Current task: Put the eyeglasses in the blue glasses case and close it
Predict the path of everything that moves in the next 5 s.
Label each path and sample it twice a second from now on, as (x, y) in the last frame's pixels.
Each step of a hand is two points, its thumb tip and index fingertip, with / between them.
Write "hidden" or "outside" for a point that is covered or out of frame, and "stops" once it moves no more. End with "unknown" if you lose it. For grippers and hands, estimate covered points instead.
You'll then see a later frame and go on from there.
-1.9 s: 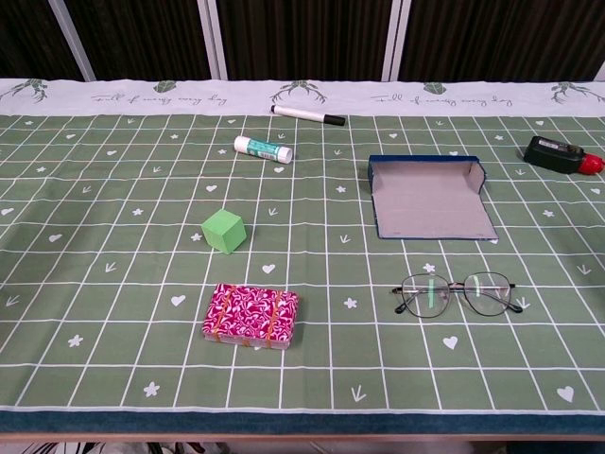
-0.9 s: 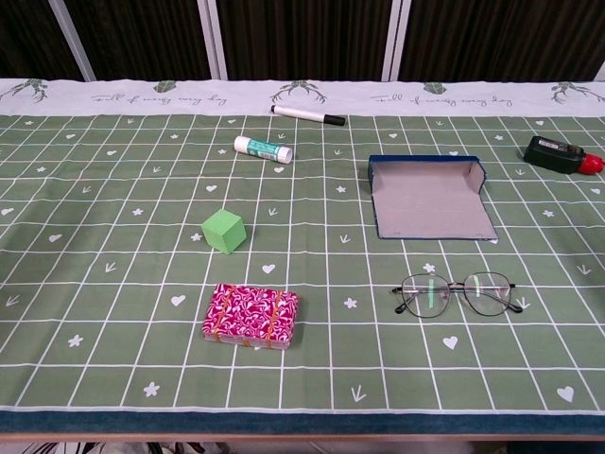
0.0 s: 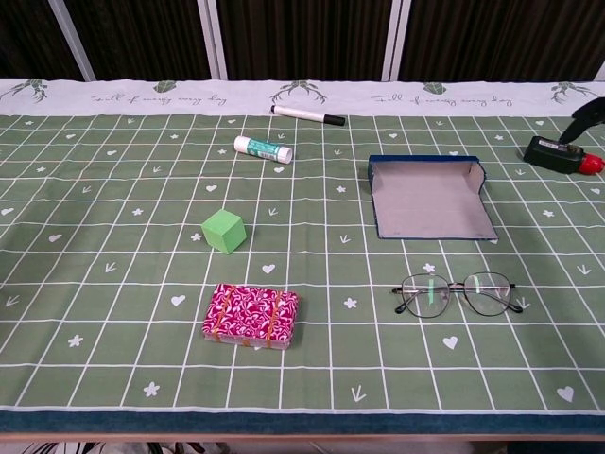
black wire-frame eyeglasses: (458, 295) (458, 295) (458, 295) (458, 295) (458, 295) (457, 295) (457, 294) (458, 294) (457, 292) (453, 293) (454, 268)
five-fingered robot hand: (603, 192)/(562, 142) (502, 268)/(476, 221) (475, 281)/(458, 239) (470, 285)/(457, 247) (457, 295)/(445, 261) (449, 295)/(445, 267) (450, 286)/(450, 268) (451, 286)/(452, 273) (451, 285)/(452, 277) (448, 286)/(450, 281) (450, 263)/(452, 259)

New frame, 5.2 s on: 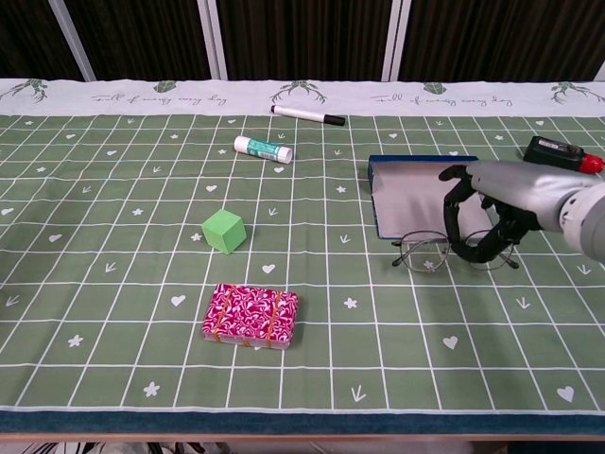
black wire-frame eyeglasses: (456, 251) (447, 211) (442, 175) (437, 174) (435, 179) (431, 179) (430, 181) (432, 183) (436, 190) stops
five-fingered robot hand: (453, 247)/(455, 243) (445, 204)/(446, 201) (441, 170)/(441, 166) (435, 168)/(436, 166) (432, 175)/(433, 171) (427, 173)/(428, 170) (426, 176)/(427, 172) (431, 177)/(431, 174) (437, 182)/(433, 176) (437, 178)/(425, 164) (451, 183)/(424, 142)

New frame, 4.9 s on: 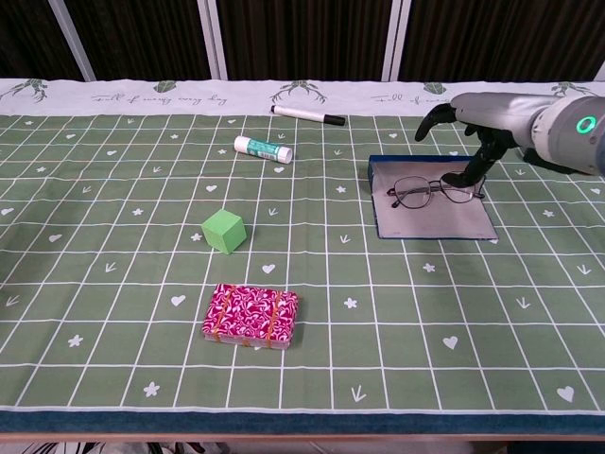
black wire-frame eyeglasses: (436, 190) (436, 190) (436, 190) (436, 190) (436, 190) (436, 190) (435, 187) (434, 183) (433, 177) stops
five-fingered robot hand: (443, 177)/(418, 139) (483, 206)/(447, 154) (485, 224)/(450, 175) (477, 229)/(443, 182) (474, 230)/(441, 185) (471, 232)/(439, 188) (471, 233)/(439, 188) (468, 228)/(437, 184) (466, 222)/(436, 178) (465, 219)/(437, 175) (464, 217)/(436, 171)

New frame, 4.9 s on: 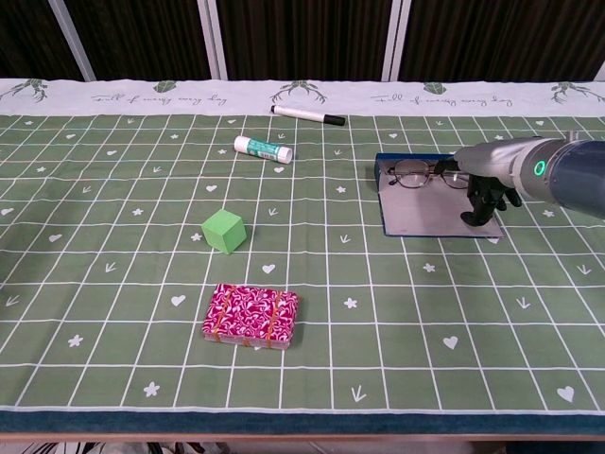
black wire-frame eyeglasses: (435, 175) (435, 175) (435, 175) (435, 175) (435, 175) (435, 175) (435, 175) (435, 175) (434, 174) (430, 167) (427, 159)
blue glasses case: (437, 195) (437, 195) (437, 195) (437, 195) (437, 195) (437, 195) (437, 195) (437, 195) (436, 193) (432, 182) (428, 166)
five-fingered robot hand: (462, 216)/(436, 172) (470, 224)/(437, 166) (463, 230)/(449, 163) (458, 234)/(448, 166) (455, 244)/(441, 169) (453, 242)/(441, 169) (450, 236)/(442, 170) (452, 238)/(444, 172) (453, 236)/(446, 173) (451, 220)/(444, 166) (445, 199)/(439, 150)

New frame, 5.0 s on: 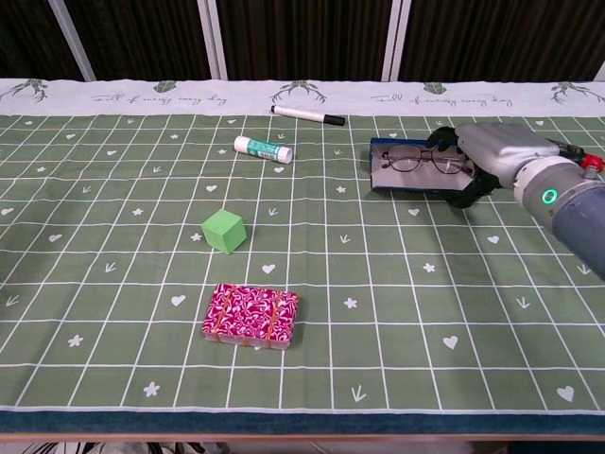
black wire-frame eyeglasses: (427, 159) (426, 158) (426, 158) (426, 158) (426, 159) (423, 172) (427, 192) hidden hidden hidden hidden
blue glasses case: (428, 166) (428, 166) (428, 166) (428, 166) (428, 166) (429, 178) (437, 195) (435, 194) (438, 188) stops
five-fingered robot hand: (445, 199)/(439, 150) (443, 191)/(425, 159) (440, 189)/(429, 169) (439, 189)/(432, 177) (439, 190)/(432, 178) (444, 194)/(435, 183) (460, 195)/(453, 186) (446, 184)/(441, 171) (443, 173)/(442, 163) (447, 172)/(444, 159) (445, 174)/(438, 139)

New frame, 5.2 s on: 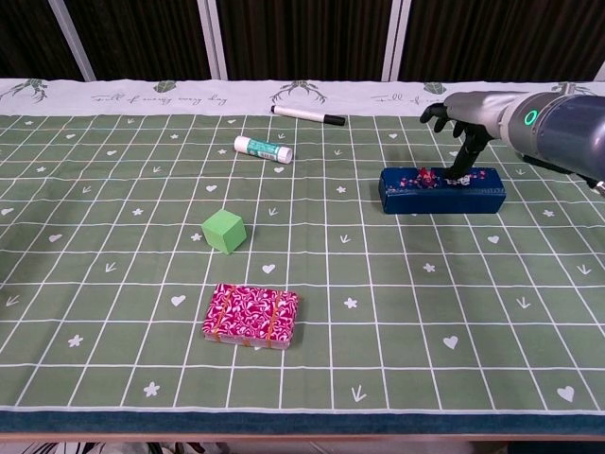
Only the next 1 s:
five-fingered robot hand: (444, 174)/(436, 131) (508, 152)/(506, 84) outside

